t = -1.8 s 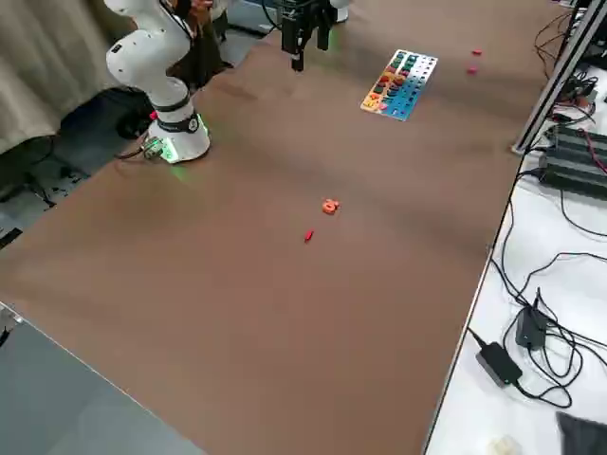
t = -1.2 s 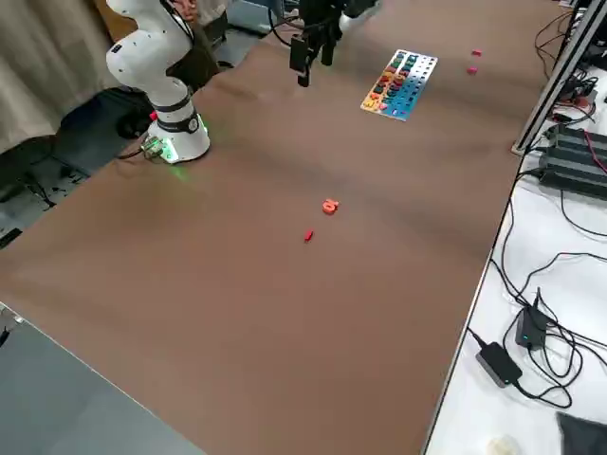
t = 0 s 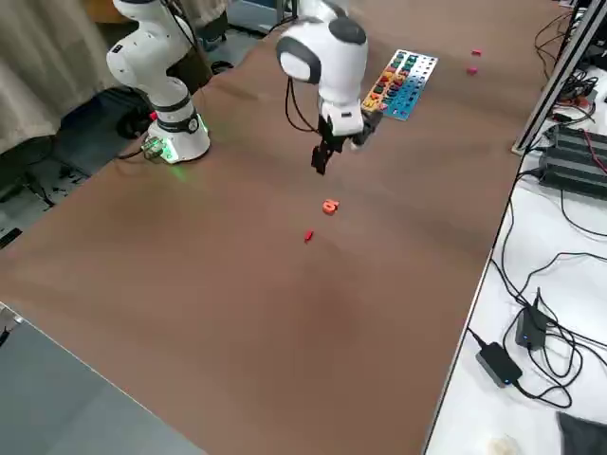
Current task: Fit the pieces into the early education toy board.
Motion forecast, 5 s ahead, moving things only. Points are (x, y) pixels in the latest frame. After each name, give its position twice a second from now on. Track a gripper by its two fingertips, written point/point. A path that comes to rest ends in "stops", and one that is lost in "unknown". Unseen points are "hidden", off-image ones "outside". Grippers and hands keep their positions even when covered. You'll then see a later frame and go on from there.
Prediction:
blue and orange number puzzle board: (400, 84) (400, 84) (400, 84) (400, 84) (400, 84) (400, 84) (400, 86) (399, 90) (396, 96) (393, 102) (390, 109)
left gripper: (321, 174)/(325, 162) (323, 193)/(329, 182) (325, 204)/(330, 193) (325, 209)/(331, 198) (325, 213)/(332, 203) (325, 215)/(331, 204) (324, 215)/(330, 205) (325, 214)/(331, 205) (327, 212)/(332, 204) (329, 210)/(335, 202) (331, 209)/(337, 201)
right gripper: outside (440, 27)/(442, 24) (435, 33)/(436, 30) (425, 43)/(427, 41) (416, 54)/(418, 51) (416, 55)/(418, 52) (417, 57)/(419, 54) (417, 61)/(419, 58) (414, 66)/(416, 63) (411, 71)/(412, 68) (407, 76)/(409, 73)

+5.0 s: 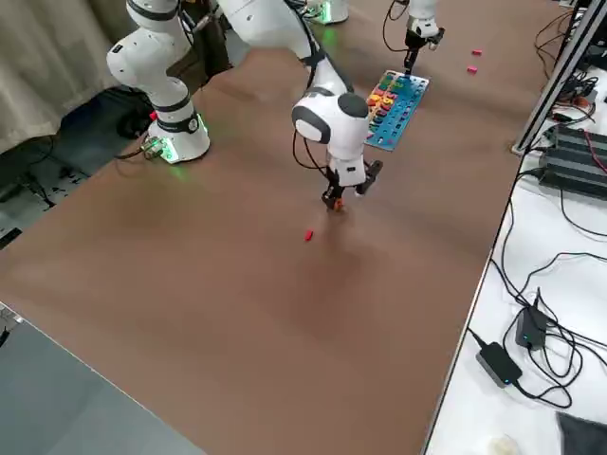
blue and orange number puzzle board: (390, 109) (388, 114) (386, 118) (384, 122) (382, 126) (380, 130) (378, 132) (376, 134) stops
orange number piece: (336, 203) (349, 177) (362, 150) (362, 142) (360, 138) (357, 134) (357, 136) (358, 140) (359, 143) (359, 148) (358, 153)
left gripper: (331, 209)/(337, 201) (345, 182)/(350, 175) (359, 156)/(363, 148) (359, 147)/(363, 140) (357, 143)/(361, 136) (354, 139)/(358, 133) (355, 141)/(358, 134) (356, 145)/(359, 138) (357, 149)/(360, 141) (356, 154)/(360, 147) (355, 159)/(359, 151)
right gripper: (407, 76)/(409, 73) (406, 81)/(408, 78) (406, 85)/(408, 82) (405, 88)/(407, 85) (404, 91)/(406, 88) (403, 93)/(405, 90) (402, 92)/(404, 90) (400, 91)/(402, 88) (398, 89)/(400, 86) (429, 55)/(431, 52) (457, 27)/(459, 24)

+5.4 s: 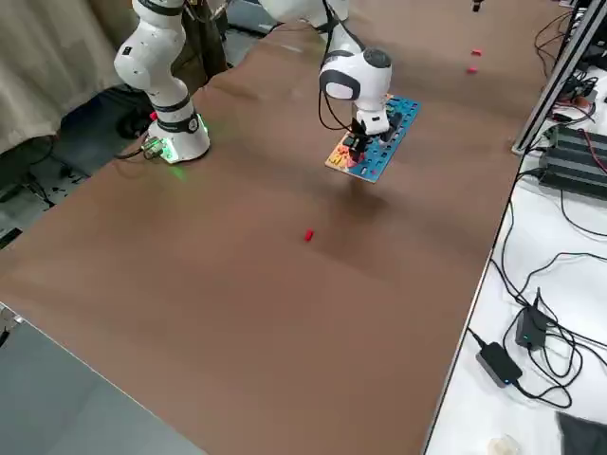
right gripper: (475, 11)/(477, 9) (475, 25)/(477, 22) (474, 39)/(476, 36) (474, 47)/(476, 44) (474, 50)/(476, 47) (473, 53)/(476, 50) (473, 54)/(475, 51) (472, 54)/(475, 51) (471, 55)/(474, 51) (473, 53)/(476, 50) (475, 51)/(477, 48)

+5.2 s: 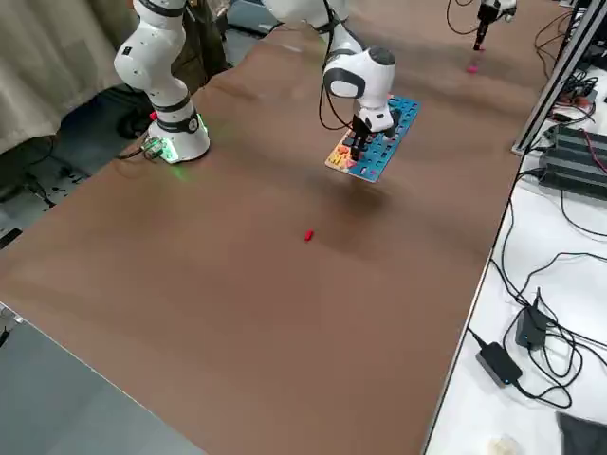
small crimson bar piece: (480, 49) (479, 34) (458, 41) (437, 47) (417, 57) (400, 72) (391, 83) (393, 88) (395, 91) (397, 94) (398, 96)
left gripper: (355, 160)/(358, 154) (360, 152)/(363, 145) (346, 168)/(349, 160) (331, 184)/(336, 175) (319, 203)/(324, 193) (310, 225)/(316, 214) (304, 240)/(310, 230) stops
right gripper: (475, 50)/(478, 47) (475, 36)/(477, 32) (454, 43)/(456, 39) (432, 49)/(434, 45) (412, 59)/(414, 55) (395, 74)/(398, 70) (386, 84)/(389, 81) (388, 89)/(391, 85) (391, 92)/(393, 88) (394, 95)/(396, 92) (394, 97)/(396, 94)

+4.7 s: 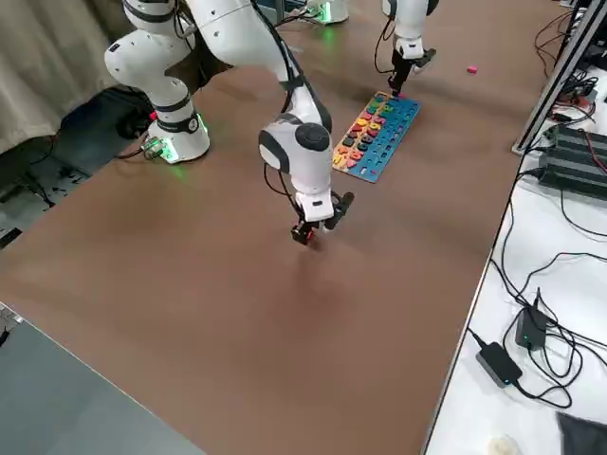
small red stick piece: (309, 235) (310, 235) (311, 235) (312, 233) (318, 225) (323, 217) (338, 194) (353, 170) (361, 164) (363, 168) (363, 168)
left gripper: (303, 245)/(309, 234) (304, 244)/(310, 234) (305, 243)/(311, 233) (307, 241)/(312, 232) (313, 233)/(318, 224) (319, 226)/(324, 216) (334, 202)/(340, 193) (350, 179)/(355, 170) (358, 172)/(362, 163) stops

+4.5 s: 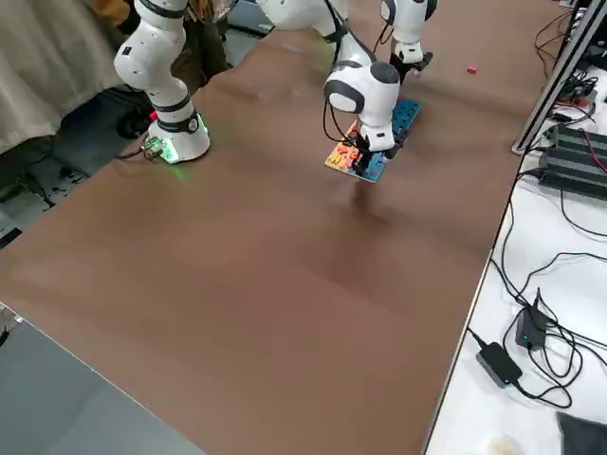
left gripper: (359, 175)/(364, 167) (359, 175)/(364, 167) (359, 175)/(364, 167) (359, 175)/(364, 167) (360, 173)/(364, 166) (360, 174)/(364, 167) (360, 175)/(364, 167) (359, 175)/(364, 167) (343, 154)/(352, 140) (326, 132)/(340, 113) (312, 115)/(330, 91)

